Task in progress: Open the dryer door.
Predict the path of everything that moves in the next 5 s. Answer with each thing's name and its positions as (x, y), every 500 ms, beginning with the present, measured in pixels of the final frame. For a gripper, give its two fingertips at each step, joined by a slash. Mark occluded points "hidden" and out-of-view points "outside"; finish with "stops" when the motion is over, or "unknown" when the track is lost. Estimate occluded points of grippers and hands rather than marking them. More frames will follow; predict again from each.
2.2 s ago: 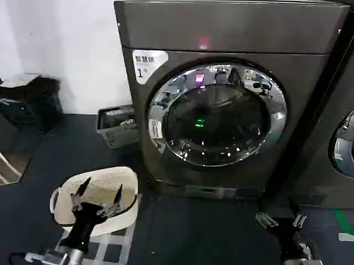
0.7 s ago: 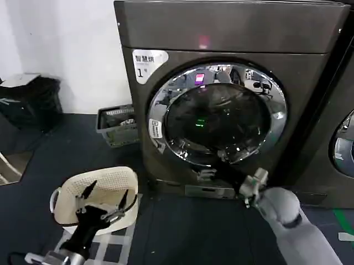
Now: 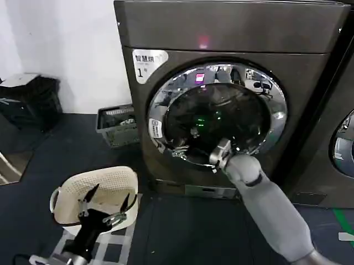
round chrome and glass dryer door: (217, 115) (217, 115) (216, 116) (216, 120) (216, 127) (218, 135) (221, 141) (225, 148) (230, 153) (233, 157) (246, 166)
left gripper: (99, 184)/(129, 193) (99, 184)/(130, 193) (99, 184)/(129, 194) (99, 181)/(128, 192) (96, 174)/(124, 183) (97, 164)/(124, 173) (102, 155)/(127, 165) (117, 146)/(139, 162) (146, 149)/(165, 165) (174, 159)/(189, 181) (194, 167)/(209, 194)
right gripper: (164, 146)/(181, 125) (151, 147)/(169, 126) (146, 147)/(164, 127) (147, 158)/(162, 133) (153, 180)/(165, 147) (163, 202)/(170, 165) (173, 223)/(176, 184) (193, 237)/(191, 198) (212, 242)/(211, 201) (249, 227)/(252, 194) (276, 215)/(281, 189)

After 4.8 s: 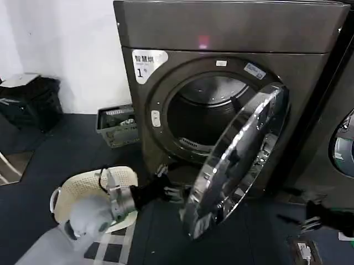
round chrome and glass dryer door: (236, 160) (260, 176) (282, 177) (304, 179) (320, 175) (332, 168) (340, 161) (341, 156) (342, 152) stops
left gripper: (186, 162)/(199, 188) (206, 174)/(223, 203) (234, 181)/(251, 212) (263, 189)/(279, 222) (283, 186)/(299, 217) (297, 175)/(315, 204) (305, 166)/(325, 193) (303, 159)/(325, 186) (290, 150)/(313, 178) (261, 139)/(282, 166) (221, 138)/(235, 168)

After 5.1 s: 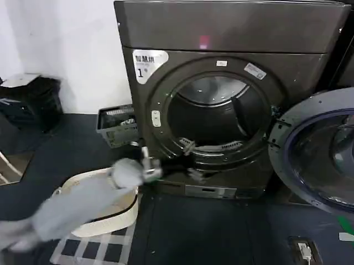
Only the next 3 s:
left gripper: (210, 141)/(220, 172) (161, 148)/(162, 177) (128, 148)/(124, 174) (102, 147)/(96, 170) (91, 148)/(86, 171) stops

